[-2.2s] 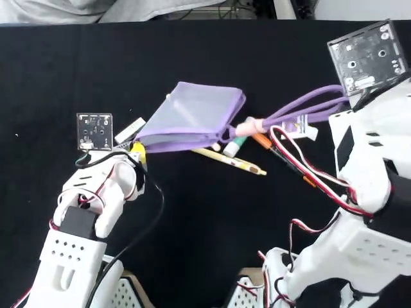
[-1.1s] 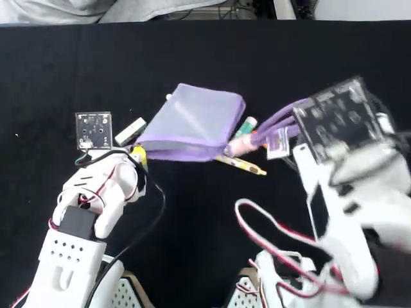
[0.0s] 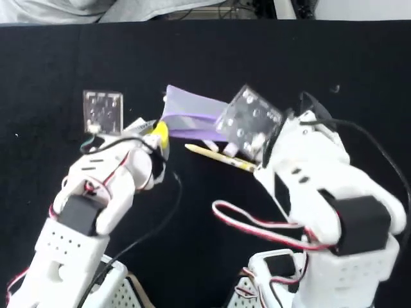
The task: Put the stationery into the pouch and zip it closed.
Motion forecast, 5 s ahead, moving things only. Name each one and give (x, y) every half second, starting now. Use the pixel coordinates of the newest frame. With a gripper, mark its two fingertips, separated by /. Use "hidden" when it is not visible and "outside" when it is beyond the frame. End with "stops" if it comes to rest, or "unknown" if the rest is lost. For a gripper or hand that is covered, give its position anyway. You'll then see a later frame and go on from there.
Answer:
purple mesh zipper pouch: (200, 117) (202, 113) (204, 110) (205, 107) (204, 107) (202, 105) (202, 104) (196, 103) (193, 101) (198, 102) (203, 103)
left gripper: (157, 121)/(162, 122) (156, 114)/(162, 115) (156, 107)/(162, 107) (155, 99)/(161, 100) (153, 98)/(159, 99) (153, 98)/(159, 99) (151, 94)/(157, 95) (146, 92)/(152, 93) (147, 92)/(153, 93) (152, 94)/(157, 95) (152, 94)/(157, 95)
right gripper: (303, 92)/(277, 132) (304, 93)/(275, 135) (305, 94)/(272, 139) (306, 94)/(270, 142) (260, 65)/(232, 110) (247, 85)/(228, 117) (238, 90)/(226, 117) (225, 91)/(216, 116) (212, 93)/(205, 116) (223, 89)/(211, 116) (232, 83)/(217, 116)

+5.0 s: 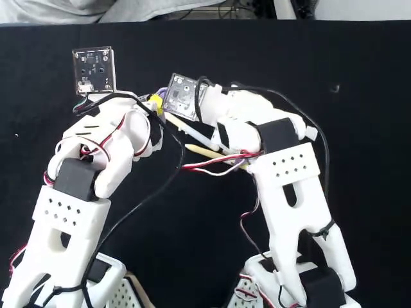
purple mesh zipper pouch: (203, 103) (203, 103) (198, 96) (198, 83) (207, 75) (212, 96) (215, 133) (216, 139) (217, 146) (217, 149) (216, 149)
left gripper: (152, 94)/(157, 95) (151, 94)/(157, 95) (140, 96)/(165, 94) (102, 97)/(148, 88) (61, 97)/(107, 79) (67, 99)/(105, 83) (86, 104)/(116, 97) (101, 112)/(130, 113) (116, 119)/(143, 128) (121, 101)/(144, 111) (120, 66)/(138, 72)
right gripper: (232, 83)/(217, 116) (226, 104)/(221, 115) (227, 104)/(223, 110) (232, 90)/(226, 96) (236, 78)/(229, 84) (239, 104)/(232, 110) (241, 145)/(234, 151) (240, 154)/(233, 159) (239, 163)/(232, 168) (239, 167)/(232, 172) (238, 168)/(231, 173)

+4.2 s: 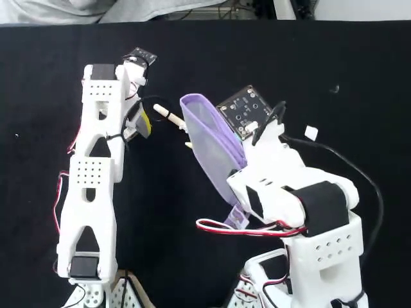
white eraser: (130, 132) hidden hidden hidden (134, 25) (128, 38) (127, 65) (163, 69) (183, 75) (193, 82) (184, 92)
left gripper: (122, 122)/(148, 135) (121, 87)/(142, 95) (120, 52)/(135, 56) (124, 26)/(139, 26) (129, 24)/(151, 22) (118, 38)/(146, 36) (116, 64)/(143, 61) (152, 67)/(179, 66) (173, 71)/(199, 72) (184, 77)/(209, 80) (176, 86)/(200, 90)
right gripper: (239, 166)/(232, 171) (238, 167)/(231, 172) (238, 168)/(231, 173) (238, 169)/(231, 174) (238, 169)/(231, 174) (238, 169)/(231, 174) (238, 169)/(231, 174) (238, 169)/(231, 174) (235, 170)/(228, 175) stops

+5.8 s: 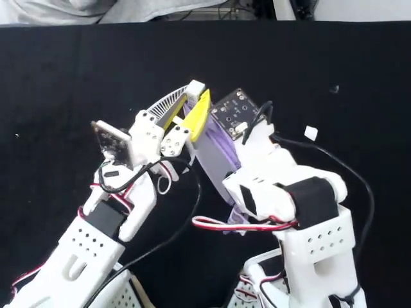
purple mesh zipper pouch: (215, 151) (214, 151) (214, 151) (214, 151) (219, 149) (248, 138) (282, 125) (297, 121) (292, 132) (290, 136) (290, 137)
white eraser: (195, 92) (191, 93) (181, 104) hidden hidden hidden hidden hidden hidden hidden hidden
left gripper: (187, 85)/(209, 89) (184, 86)/(207, 90) (170, 88)/(201, 88) (156, 81)/(191, 82) (122, 80)/(154, 74) (128, 90)/(158, 82) (146, 104)/(175, 95) (162, 106)/(191, 94) (163, 119)/(185, 99) (164, 124)/(180, 107) (164, 123)/(174, 113)
right gripper: (235, 168)/(228, 173) (234, 168)/(227, 173) (234, 170)/(227, 175) (234, 170)/(227, 175) (242, 167)/(235, 173) (268, 155)/(261, 159) (298, 140)/(290, 143) (311, 133)/(303, 136) (307, 143)/(299, 145) (306, 146)/(298, 149) (306, 146)/(298, 149)

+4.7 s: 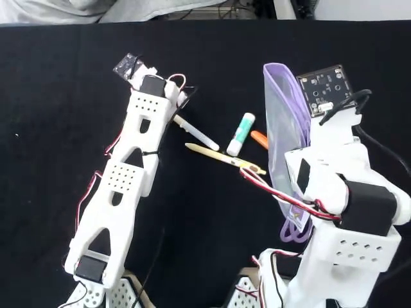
purple mesh zipper pouch: (290, 137) (290, 137) (258, 140) (225, 143) (200, 148) (189, 156) (187, 154) (187, 151) (187, 150) (187, 150) (193, 147)
white pen with cream cap: (186, 127) (184, 132) (162, 101) (140, 70) (120, 53) (107, 56) (125, 54) (133, 52) (142, 51) (148, 52) (156, 60)
yellow pen: (226, 159) (223, 164) (222, 166) (220, 169) (220, 170) hidden hidden hidden hidden hidden hidden
left gripper: (164, 124)/(179, 108) (164, 123)/(171, 117) (137, 76)/(148, 72) (109, 28)/(125, 27) (83, 0)/(104, 0) (67, 2)/(90, 0) (96, 4)/(114, 0) (112, 6)/(128, 3) (128, 9)/(146, 5) (133, 9)/(161, 5) (127, 13)/(167, 8)
right gripper: (306, 146)/(298, 149) (306, 146)/(298, 149) (277, 148)/(269, 152) (248, 150)/(240, 155) (224, 154)/(216, 159) (211, 159)/(204, 165) (211, 157)/(204, 162) (211, 153)/(204, 159) (211, 152)/(203, 157) (210, 151)/(203, 157) (216, 148)/(209, 153)

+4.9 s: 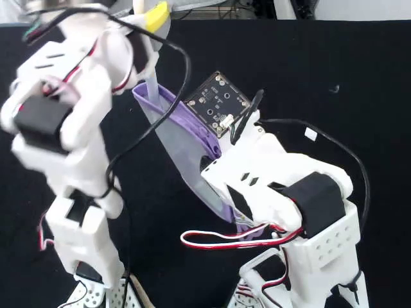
purple mesh zipper pouch: (187, 150) (219, 134) (252, 119) (293, 112) (312, 113) (312, 115) (311, 117) (310, 121) (282, 119) (235, 133) (211, 137)
white pen with cream cap: (148, 55) (189, 81) (231, 108) (275, 117) (295, 117) (295, 119) (295, 120) (293, 124) (266, 125) (223, 139) (200, 142)
yellow pen: hidden hidden (220, 170) (220, 170) (220, 170) (222, 168) (222, 154) (218, 124) (167, 22) (109, 16) (118, 25)
left gripper: (125, 8)/(166, 2) (132, 34)/(171, 31) (140, 61)/(176, 59) (171, 109)/(198, 116) (200, 146)/(213, 166) (209, 156)/(215, 174) (210, 148)/(215, 158) (207, 122)/(212, 130) (164, 44)/(175, 48) (100, 13)/(114, 13) (101, 7)/(116, 3)
right gripper: (210, 151)/(203, 157) (239, 135)/(232, 140) (269, 119)/(260, 123) (307, 112)/(298, 114) (326, 111)/(317, 113) (326, 112)/(317, 114) (325, 113)/(316, 115) (324, 114)/(315, 116) (297, 112)/(288, 116) (253, 123)/(244, 127) (231, 129)/(222, 134)

